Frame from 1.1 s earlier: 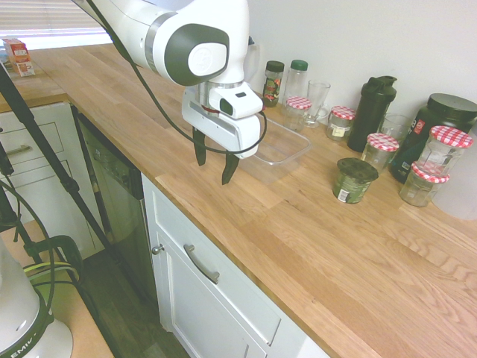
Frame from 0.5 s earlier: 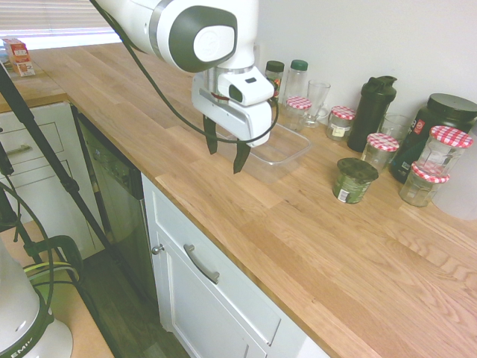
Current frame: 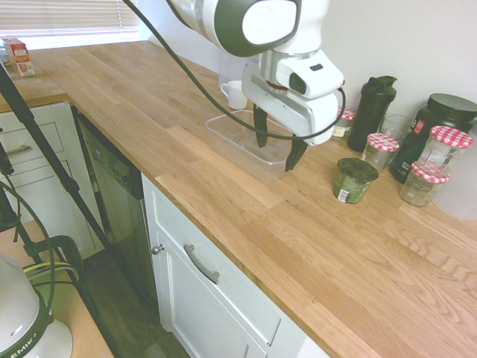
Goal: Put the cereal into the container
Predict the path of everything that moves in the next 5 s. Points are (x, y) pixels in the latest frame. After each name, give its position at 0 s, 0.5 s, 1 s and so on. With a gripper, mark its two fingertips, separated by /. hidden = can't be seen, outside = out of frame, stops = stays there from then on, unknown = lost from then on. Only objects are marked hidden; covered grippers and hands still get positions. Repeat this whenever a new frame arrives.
green cereal cup: (354, 181) (354, 181) (354, 181) (354, 181) (356, 180) (360, 180) (364, 179) (348, 128) (285, 107) (276, 123) (269, 138)
gripper: (289, 167)/(263, 145) (327, 189)/(303, 165) (341, 195)/(319, 173) (349, 198)/(329, 176) (357, 201)/(337, 180) (361, 198)/(341, 176) (366, 193)/(349, 175) (348, 135)/(329, 120) (289, 118)/(273, 106) (266, 134)/(252, 123) (271, 148)/(258, 136)

